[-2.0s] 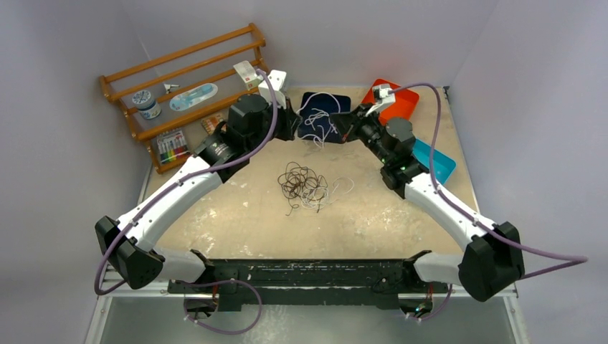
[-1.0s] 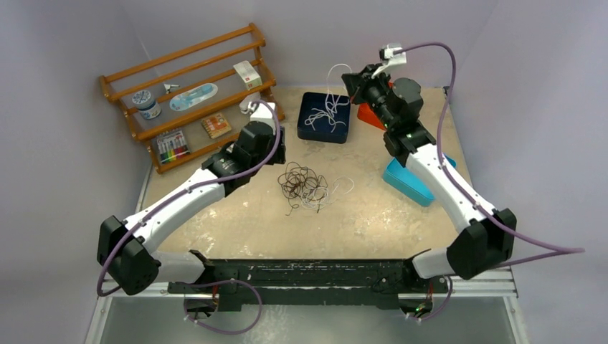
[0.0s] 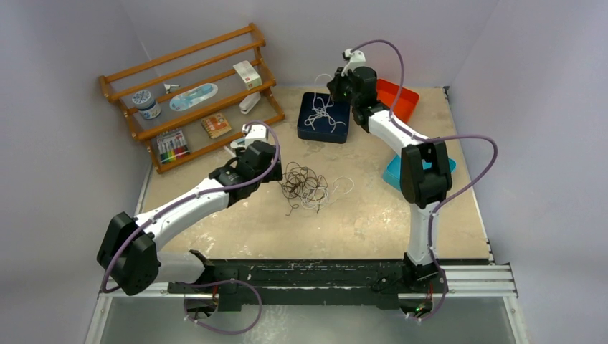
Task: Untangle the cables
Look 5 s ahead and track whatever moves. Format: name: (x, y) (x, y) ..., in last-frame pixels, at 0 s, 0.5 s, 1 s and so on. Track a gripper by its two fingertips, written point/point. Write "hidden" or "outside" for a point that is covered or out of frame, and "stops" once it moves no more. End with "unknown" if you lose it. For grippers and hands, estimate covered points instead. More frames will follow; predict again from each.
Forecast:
robot's right gripper: (328, 84)/(328, 84) (325, 104)/(325, 104) (327, 119)/(329, 119) (329, 105)/(339, 104) (330, 101)/(340, 99) (324, 113)/(334, 111) (319, 110)/(329, 103) (319, 129)/(328, 121) (319, 123)/(323, 119) (322, 116)/(322, 116) (335, 107)/(335, 107)

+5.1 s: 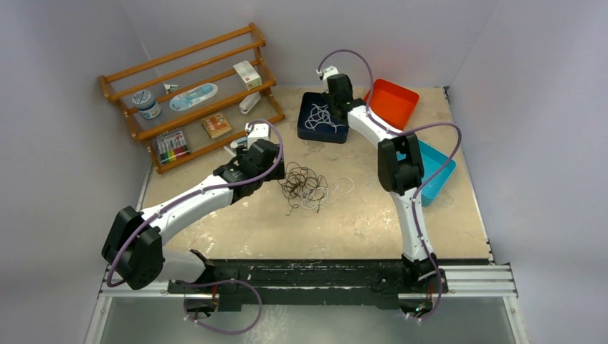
white cable: (322, 193) (322, 193) (322, 193) (322, 193) (322, 193) (322, 193) (322, 193) (322, 193) (323, 191) (325, 175) (320, 165)
robot's left gripper: (255, 168)/(279, 167) (256, 168)/(279, 168) (256, 168)/(280, 168) (256, 168)/(280, 168) (263, 168)/(287, 168) (286, 170)/(308, 173) (299, 169)/(320, 175) (299, 168)/(319, 174) (290, 156)/(314, 162) (280, 150)/(308, 159) (291, 149)/(317, 158)
robot's right gripper: (339, 105)/(339, 105) (328, 110)/(328, 110) (323, 118)/(325, 117) (319, 95)/(331, 88) (329, 114)/(341, 108) (344, 163)/(356, 162) (345, 179)/(356, 183) (346, 184)/(352, 186) (349, 171)/(349, 171) (317, 138)/(317, 138) (310, 137)/(310, 137)

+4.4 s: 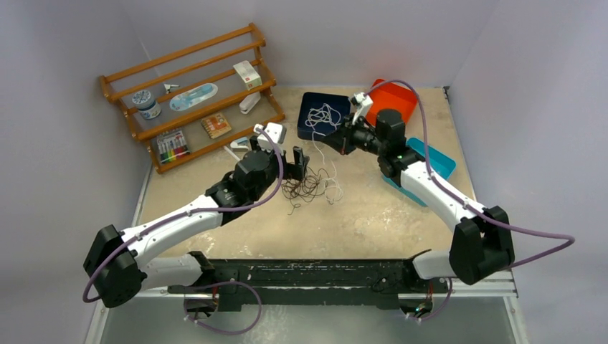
white cable: (326, 177) (321, 166) (316, 156) (315, 143) (326, 121) (340, 106) (353, 99) (326, 96) (329, 105) (328, 107) (326, 113)
robot's left gripper: (280, 149)/(308, 157) (289, 149)/(315, 158) (308, 155)/(324, 161) (323, 167)/(328, 170) (321, 180)/(325, 182) (319, 186)/(322, 187) (303, 192)/(306, 194) (282, 180)/(293, 182) (271, 181)/(283, 183) (262, 181)/(280, 182) (260, 182)/(278, 184)
robot's right gripper: (321, 139)/(321, 139) (310, 137)/(310, 137) (306, 129)/(306, 129) (313, 105)/(313, 105) (331, 54)/(331, 54) (369, 15)/(369, 15) (360, 11)/(360, 11) (343, 24)/(343, 24) (331, 42)/(331, 42) (332, 43)/(332, 43) (326, 67)/(326, 67)

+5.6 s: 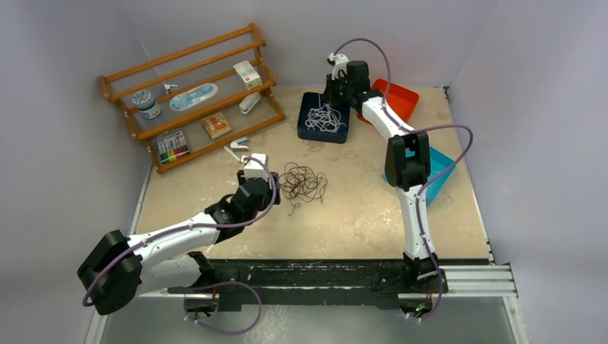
dark brown cable: (305, 181) (305, 181) (305, 181) (305, 181) (305, 181) (305, 181) (305, 181) (305, 181) (308, 178) (313, 165) (331, 116)
robot's left gripper: (260, 183)/(279, 185) (262, 184)/(280, 186) (261, 183)/(281, 184) (261, 177)/(283, 179) (269, 173)/(290, 174) (273, 178)/(293, 180) (278, 180)/(297, 182) (279, 181)/(296, 182) stops
robot's right gripper: (323, 97)/(323, 97) (325, 114)/(325, 114) (324, 112)/(331, 110) (328, 91)/(343, 86) (340, 128)/(354, 123) (328, 176)/(337, 171) (319, 182)/(328, 177) (321, 176)/(323, 174) (321, 159)/(321, 159) (328, 118)/(328, 118) (355, 73)/(355, 73)

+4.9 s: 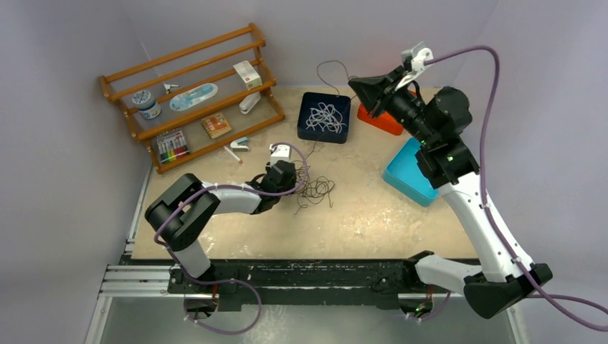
dark brown cable: (323, 124) (376, 72) (394, 74) (379, 97) (389, 92) (398, 81) (391, 89) (385, 99) (385, 105) (386, 107) (389, 109)
robot's left gripper: (283, 181)/(292, 181) (284, 182)/(289, 182) (280, 184)/(281, 184) (269, 177)/(278, 177) (265, 163)/(281, 165) (264, 162)/(281, 164) (267, 163)/(284, 165) (269, 164)/(285, 167) (271, 165)/(287, 168) (268, 167)/(286, 170) (264, 171)/(284, 173)
robot's right gripper: (351, 79)/(351, 79) (394, 43)/(394, 43) (421, 38)/(421, 38) (397, 54)/(397, 54) (408, 52)/(408, 52) (425, 31)/(425, 31) (409, 50)/(409, 50) (401, 72)/(401, 72) (387, 103)/(387, 103) (389, 98)/(397, 98) (393, 67)/(404, 68)

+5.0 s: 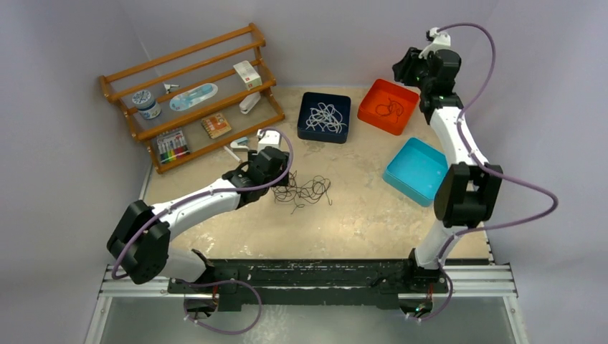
thin black cable: (310, 191) (310, 191) (310, 191) (310, 191) (309, 191) (321, 171) (332, 153) (352, 127) (375, 103) (392, 115) (422, 126)
robot's left gripper: (264, 171)/(284, 173) (266, 177)/(285, 178) (268, 182)/(285, 183) (273, 184)/(278, 185) (274, 184)/(275, 184) stops
robot's right gripper: (393, 67)/(404, 68) (334, 134)/(343, 132) (327, 169)/(336, 166) (324, 181)/(332, 179) (325, 181)/(326, 181) (337, 160)/(337, 160) (349, 136)/(349, 136) (364, 109)/(364, 109) (397, 84)/(397, 84) (417, 96)/(417, 96) (444, 126)/(444, 126)

